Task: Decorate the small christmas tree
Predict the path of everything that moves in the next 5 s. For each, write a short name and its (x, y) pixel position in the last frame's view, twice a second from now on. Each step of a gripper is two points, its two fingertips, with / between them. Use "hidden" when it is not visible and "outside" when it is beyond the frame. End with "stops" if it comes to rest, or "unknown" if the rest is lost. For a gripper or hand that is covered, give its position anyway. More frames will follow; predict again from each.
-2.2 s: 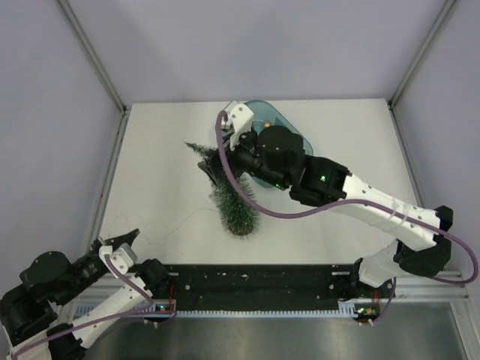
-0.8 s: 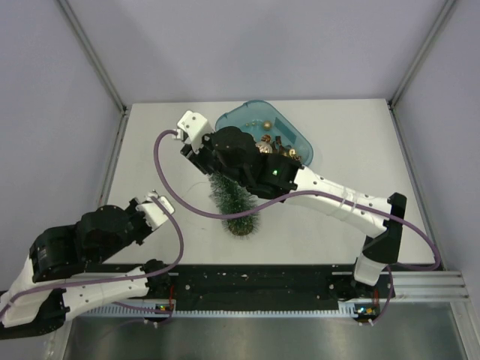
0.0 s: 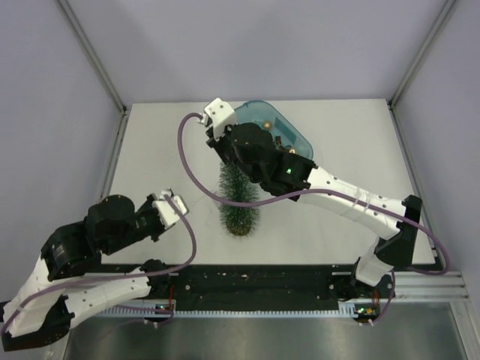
small green Christmas tree: (237, 192) (247, 184) (256, 185) (266, 202) (266, 202) (257, 206) (240, 214) (234, 218) stops
thin wire light string with battery box: (205, 200) (200, 209) (200, 208) (217, 199) (214, 194) (213, 190) (216, 186) (222, 185) (228, 187) (230, 190) (230, 191)
robot's left gripper: (179, 209)/(180, 209) (171, 231)/(171, 232) (156, 214)/(157, 215) (177, 195)/(177, 196) (170, 182)/(170, 183) (178, 149)/(179, 149) (200, 136)/(200, 136) (237, 124)/(237, 124) (255, 134)/(256, 135) (256, 138)/(256, 138) (254, 144)/(254, 144)
robot's right gripper: (214, 134)/(216, 132) (231, 124)/(233, 122) (240, 137)/(242, 135) (251, 149)/(253, 147) (254, 148)/(256, 146) (233, 161)/(234, 159) (206, 171)/(207, 169) (192, 173)/(194, 171) (185, 190)/(199, 166) (205, 188)/(226, 157) (260, 142)/(286, 123)

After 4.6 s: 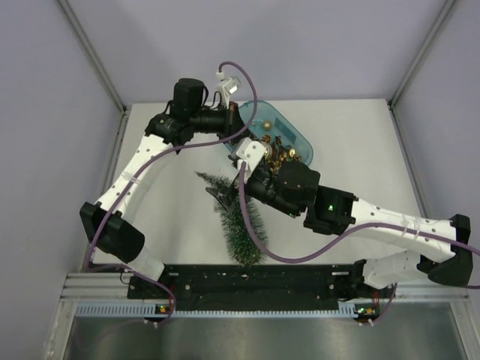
thin wire light string with battery box: (229, 191) (230, 191) (231, 191) (234, 190) (242, 185) (244, 181) (247, 178) (247, 177) (249, 177) (256, 173) (262, 170)
robot's left gripper: (256, 139)/(257, 139) (253, 144)/(253, 144) (250, 145)/(250, 145) (249, 144)/(249, 145) (240, 139)/(255, 151) (240, 150)/(254, 162) (249, 154)/(257, 167) (258, 150)/(266, 161) (262, 154)/(263, 154) (255, 161)/(255, 161) (252, 160)/(252, 160)
robot's right gripper: (207, 187)/(228, 157) (285, 122)/(311, 111) (270, 142)/(291, 139) (273, 145)/(274, 145) (294, 115)/(294, 115) (311, 99)/(311, 99) (307, 93)/(307, 93) (297, 96)/(297, 96) (297, 98)/(297, 98) (334, 92)/(334, 92) (368, 91)/(368, 91)

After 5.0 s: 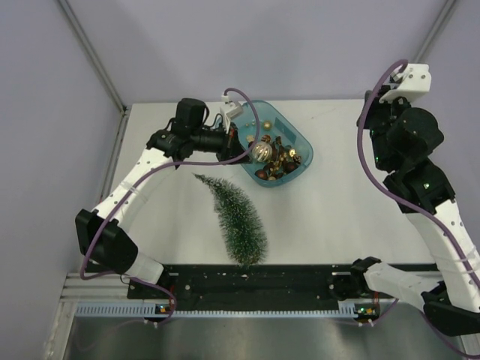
thin wire light string with battery box: (263, 169) (260, 172) (261, 172) (262, 172) (268, 173) (267, 173) (272, 186) (263, 198) (247, 206) (234, 212) (224, 212)
robot's left gripper: (252, 160)/(252, 160) (252, 160)/(252, 160) (252, 159)/(252, 160) (252, 159)/(252, 159) (252, 159)/(252, 159) (247, 155)/(255, 163) (218, 125)/(238, 139) (172, 121)/(200, 136) (179, 127)/(200, 149) (174, 128)/(197, 148) (146, 132)/(176, 140)
robot's right gripper: (369, 90)/(369, 90) (331, 112)/(331, 112) (332, 135)/(332, 135) (365, 136)/(365, 137) (398, 130)/(398, 130) (374, 115)/(374, 115) (355, 123)/(356, 123) (329, 170)/(329, 170) (328, 178)/(327, 177) (207, 210)/(207, 210) (166, 235)/(166, 235)

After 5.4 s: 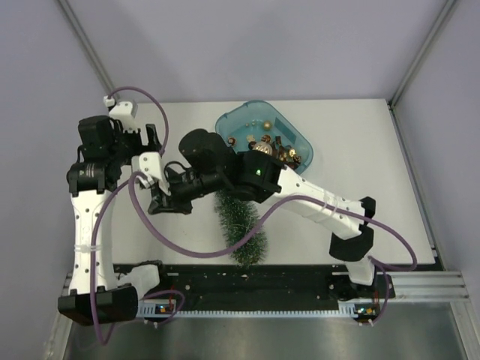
small green Christmas tree: (239, 218) (239, 218) (239, 218) (239, 218) (239, 217) (239, 217) (239, 217) (240, 215) (240, 214) (240, 214) (232, 209)
thin wire light string with battery box: (215, 212) (216, 206) (216, 200) (221, 197) (229, 195) (236, 197) stops
robot's left gripper: (135, 148)/(162, 149) (137, 156)/(164, 157) (134, 156)/(162, 157) (132, 156)/(160, 157) (144, 151)/(169, 158) (168, 142)/(186, 153) (185, 137)/(195, 146) (194, 142)/(202, 151) (211, 157)/(216, 167) (226, 161)/(228, 170) (229, 163)/(229, 165)
robot's right gripper: (149, 212)/(149, 212) (145, 181)/(145, 181) (164, 161)/(164, 161) (190, 151)/(190, 150) (243, 139)/(243, 139) (270, 137)/(270, 137) (279, 157)/(279, 157) (293, 161)/(293, 161) (282, 167)/(282, 167) (279, 170)/(279, 169) (289, 165)/(290, 165)

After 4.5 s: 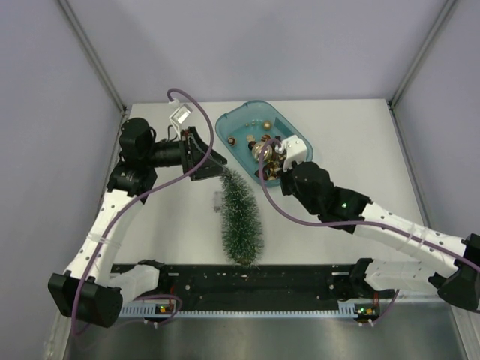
small green Christmas tree: (240, 214) (232, 209) (228, 208) (227, 208) (224, 202) (223, 199) (223, 197) stops
thin wire light string with battery box: (237, 200) (235, 199) (236, 198) (237, 198) (232, 204) (225, 207) (218, 205) (213, 201) (211, 198) (210, 196) (210, 194)
robot's left gripper: (227, 161)/(229, 169) (229, 163)/(229, 165) (222, 164)/(222, 166) (217, 163)/(218, 165) (211, 154)/(213, 156) (209, 150)/(211, 151) (200, 146)/(213, 154) (157, 136)/(184, 138) (128, 155)/(160, 155) (125, 160)/(156, 160) (95, 160)/(130, 149)
robot's right gripper: (279, 170)/(279, 169) (291, 165)/(291, 165) (322, 163)/(323, 163) (353, 164)/(353, 164) (305, 186)/(305, 186) (234, 230)/(234, 230) (184, 206)/(184, 206) (169, 181)/(169, 181) (164, 177)/(164, 177) (159, 163)/(159, 163) (157, 144)/(157, 144)

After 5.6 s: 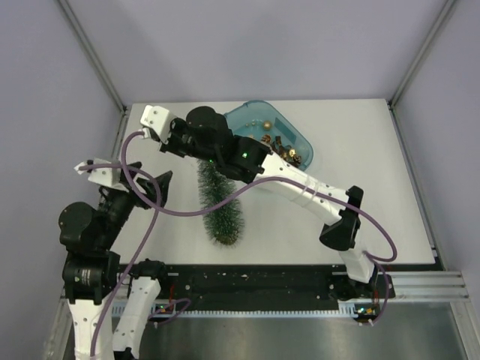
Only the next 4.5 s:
thin wire light string with battery box: (210, 191) (211, 189) (212, 189) (213, 188) (213, 186) (213, 187) (216, 182) stops
robot's left gripper: (140, 162)/(170, 169) (175, 180)/(198, 197) (195, 180)/(207, 194) (210, 196)/(210, 196) (211, 201)/(211, 202) (212, 209)/(213, 209) (206, 194)/(214, 216) (198, 174)/(214, 195) (210, 187)/(213, 192) (214, 195)/(214, 195)
robot's right gripper: (158, 133)/(158, 133) (161, 132)/(161, 131) (161, 136)/(162, 136) (166, 134)/(166, 134) (171, 121)/(171, 121) (173, 123)/(173, 123) (180, 117)/(180, 117) (178, 120)/(178, 120) (173, 126)/(173, 126) (175, 124)/(175, 124)

